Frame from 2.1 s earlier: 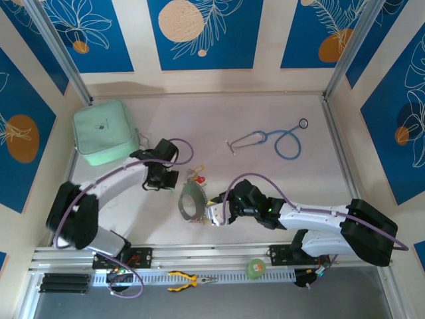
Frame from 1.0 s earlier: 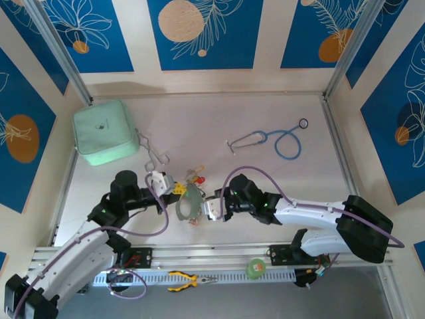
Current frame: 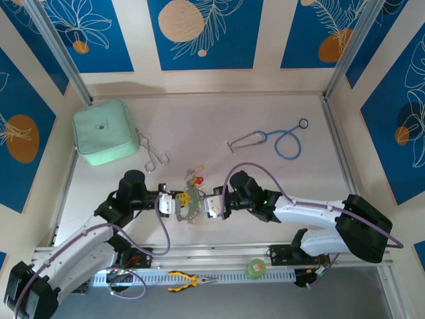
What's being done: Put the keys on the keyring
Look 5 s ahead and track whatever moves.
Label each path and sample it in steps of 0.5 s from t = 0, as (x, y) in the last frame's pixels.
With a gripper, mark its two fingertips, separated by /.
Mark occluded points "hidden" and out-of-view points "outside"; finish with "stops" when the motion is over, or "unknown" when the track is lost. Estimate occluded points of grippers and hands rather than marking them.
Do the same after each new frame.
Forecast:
key with green tag: (191, 201) (193, 207) (193, 209) (192, 210) (191, 208) (191, 206) (190, 203) (191, 204) (192, 206) (192, 209) (192, 211)

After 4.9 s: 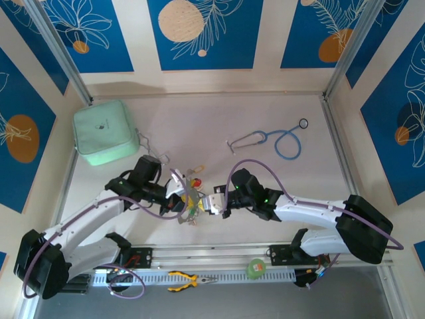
key with green tag: (192, 211) (192, 211) (191, 212) (191, 213) (191, 211) (191, 208) (187, 205) (176, 200) (173, 209) stops
robot's left gripper: (192, 204)/(192, 205) (192, 203)/(192, 204) (192, 205)/(192, 206) (193, 205)/(193, 205) (192, 204)/(192, 204) (192, 202)/(192, 202) (185, 199)/(185, 200) (171, 203)/(171, 204) (175, 188)/(178, 199) (190, 197)/(189, 207) (194, 196)/(194, 203)

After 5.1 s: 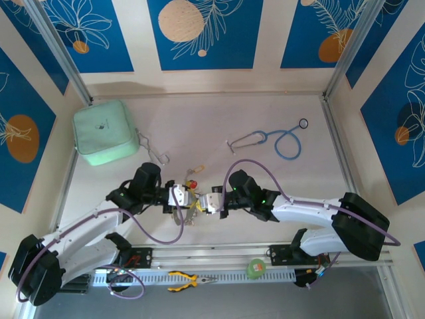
robot's left gripper: (195, 196)/(194, 202) (189, 197)/(188, 206) (190, 197)/(190, 203) (190, 199)/(190, 199) (190, 196)/(191, 197) (191, 193)/(191, 193) stops
robot's right gripper: (198, 204)/(198, 204) (197, 202)/(197, 202) (193, 200)/(193, 200) (193, 199)/(193, 199) (200, 196)/(200, 187) (199, 206)/(200, 200) (202, 205)/(202, 201) (202, 207)/(202, 203) (200, 206)/(200, 201) (198, 204)/(198, 199) (198, 203)/(198, 197)

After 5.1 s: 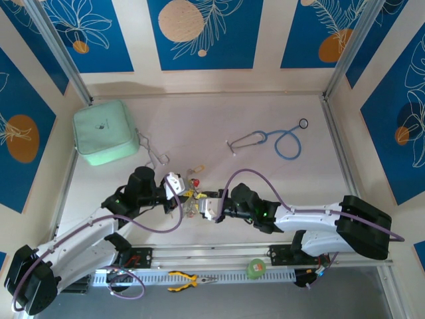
metal keyring plate with tagged keys: (189, 199) (190, 199) (190, 199) (189, 199) (189, 199) (193, 198) (200, 196) (203, 195) (212, 193) (209, 191) (208, 197)
robot's left gripper: (192, 192)/(192, 193) (192, 193)/(192, 193) (192, 193)/(192, 193) (192, 193)/(192, 193) (192, 193)/(192, 193) (190, 189)/(192, 198) (184, 183)/(188, 193) (182, 180)/(188, 191) (185, 176)/(190, 186) (194, 175)/(195, 179) (202, 183)/(202, 188)
robot's right gripper: (197, 203)/(198, 197) (198, 202)/(199, 195) (197, 207)/(198, 200) (196, 204)/(196, 196) (196, 200)/(196, 198) (200, 195)/(200, 195) (202, 188)/(202, 188) (209, 178)/(209, 178) (218, 182)/(218, 182) (213, 184)/(213, 183) (209, 193)/(209, 192)

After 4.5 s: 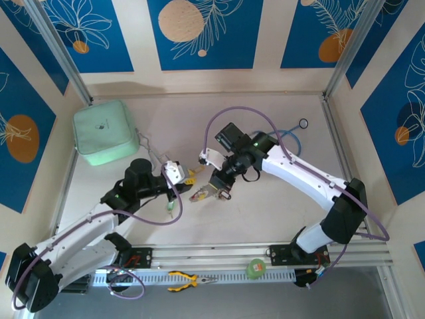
metal keyring plate with tagged keys: (209, 191) (208, 197) (207, 202) (208, 202) (209, 200) (210, 198) (211, 198) (210, 199) stops
robot's left gripper: (194, 175)/(195, 179) (202, 184)/(202, 188) (202, 189)/(202, 193) stops
robot's right gripper: (213, 184)/(213, 184) (209, 193)/(209, 192) (206, 193)/(206, 193) (206, 192)/(206, 192) (205, 193)/(205, 192) (213, 197)/(214, 189) (209, 195)/(209, 190) (208, 193)/(208, 193) (205, 191)/(205, 191) (206, 194)/(206, 194) (209, 193)/(210, 186)

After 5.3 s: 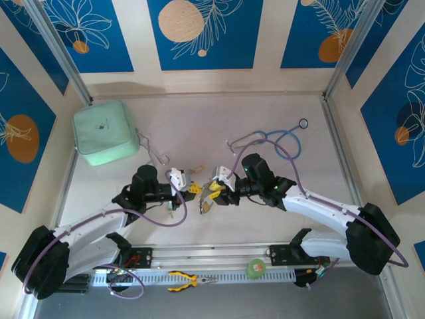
robot's right gripper: (210, 196)/(211, 188) (206, 190)/(206, 188) (206, 189)/(206, 188) (207, 191)/(207, 191) (205, 190)/(205, 186) (210, 191)/(211, 185) (206, 189)/(207, 185) (206, 187)/(206, 187) (205, 191)/(205, 191) (203, 191)/(203, 185) (209, 199)/(209, 193)

